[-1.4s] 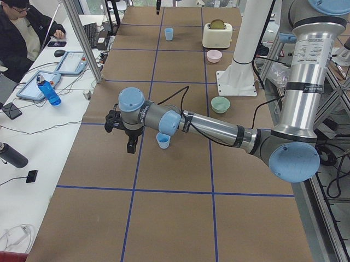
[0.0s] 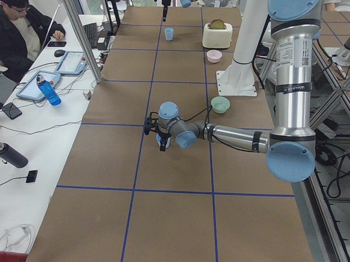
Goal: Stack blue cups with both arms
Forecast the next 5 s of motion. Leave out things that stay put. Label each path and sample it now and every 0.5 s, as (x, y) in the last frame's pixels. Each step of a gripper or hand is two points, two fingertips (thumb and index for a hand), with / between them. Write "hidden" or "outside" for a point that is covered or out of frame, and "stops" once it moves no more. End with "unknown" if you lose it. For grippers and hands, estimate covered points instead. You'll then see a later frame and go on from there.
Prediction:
light blue cup: (163, 141) (163, 141) (164, 129) (164, 116) (165, 103) (163, 90) (162, 86) (161, 85) (160, 83) (158, 79) (161, 77)
light blue cup: (169, 34) (169, 34) (169, 34) (169, 34) (169, 34) (169, 34) (169, 34) (169, 34) (168, 33) (164, 31) (160, 28)
left gripper: (162, 151)/(164, 146) (164, 154)/(165, 148) (164, 140)/(165, 135) (164, 124)/(164, 120) (163, 109)/(164, 105) (161, 95)/(162, 92) (160, 90)/(160, 87) (159, 90)/(160, 87) (158, 88)/(159, 84) (157, 83)/(157, 80) (160, 81)/(161, 78)
right gripper: (164, 22)/(165, 20) (164, 22)/(165, 20) (164, 23)/(165, 21) (164, 23)/(165, 22) (164, 24)/(165, 23) (166, 27)/(167, 26) (168, 29)/(168, 28) (169, 31)/(169, 29) (168, 30)/(169, 29) (164, 28)/(165, 26) (160, 24)/(160, 23)
human hand on the right: (56, 39)/(61, 40) (56, 39)/(61, 40) (47, 32)/(52, 32) (37, 23)/(41, 21) (26, 14)/(30, 11) (18, 15)/(16, 16) (14, 23)/(10, 25) (12, 32)/(9, 35) (20, 38)/(20, 39) (42, 39)/(48, 38) outside

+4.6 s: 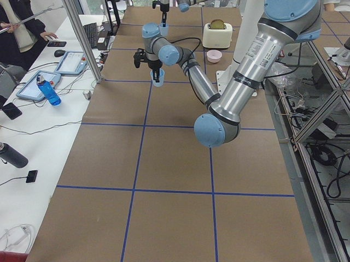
light blue cup: (157, 78) (162, 77) (167, 77) (171, 76) hidden hidden hidden (171, 76) stops
light blue cup: (164, 30) (158, 27) (153, 24) (149, 22) (151, 28) (153, 34) (156, 41) (164, 51) (169, 56) (172, 60) (175, 64)
left gripper: (156, 82)/(157, 79) (162, 81)/(162, 77) (167, 80)/(167, 76) (169, 80)/(169, 76) (160, 83)/(160, 80) (150, 87)/(151, 83) (140, 91)/(142, 88) (134, 104)/(136, 101) (132, 109)/(134, 106) (133, 110)/(134, 108) (133, 112)/(134, 109)
right gripper: (164, 27)/(164, 25) (158, 24)/(159, 22) (153, 21)/(154, 19) (149, 19)/(150, 17) (151, 25)/(152, 23) (154, 31)/(154, 29) (157, 37)/(157, 35) (165, 47)/(166, 45) (170, 52)/(171, 50) (173, 56)/(174, 54) (176, 60)/(177, 58)
human hand on the right: (48, 40)/(55, 38) outside outside outside outside outside outside outside outside outside (50, 28)/(54, 26)
human hand on the left: (14, 25)/(17, 27) outside outside outside outside outside outside outside outside outside (47, 36)/(50, 38)

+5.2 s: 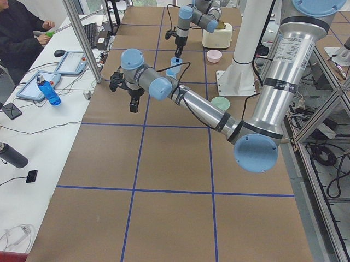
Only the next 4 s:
light blue cup: (176, 65) (171, 64) (168, 63) (169, 65) (170, 66) (171, 69) (171, 73) stops
left gripper: (133, 112)/(135, 110) (134, 113)/(136, 110) (135, 113)/(137, 110) (135, 113)/(137, 111) (135, 113)/(137, 111) (135, 114)/(137, 111) (136, 115)/(137, 113) (135, 129)/(137, 126) (132, 143)/(135, 140)
right gripper: (177, 61)/(178, 59) (172, 60)/(173, 58) (169, 59)/(170, 57) (170, 60)/(171, 58) (171, 62)/(172, 59) (169, 60)/(169, 58) (162, 55)/(163, 53) (152, 29)/(152, 27) (150, 13)/(150, 11)
human hand on the right: (50, 28)/(54, 26) (57, 28)/(64, 26) (63, 28)/(70, 25) (65, 26)/(71, 24) (66, 25)/(72, 23) stops
human hand on the left: (47, 36)/(50, 38) (54, 43)/(59, 46) (58, 48)/(65, 52) (60, 48)/(67, 51) (61, 47)/(68, 50) stops

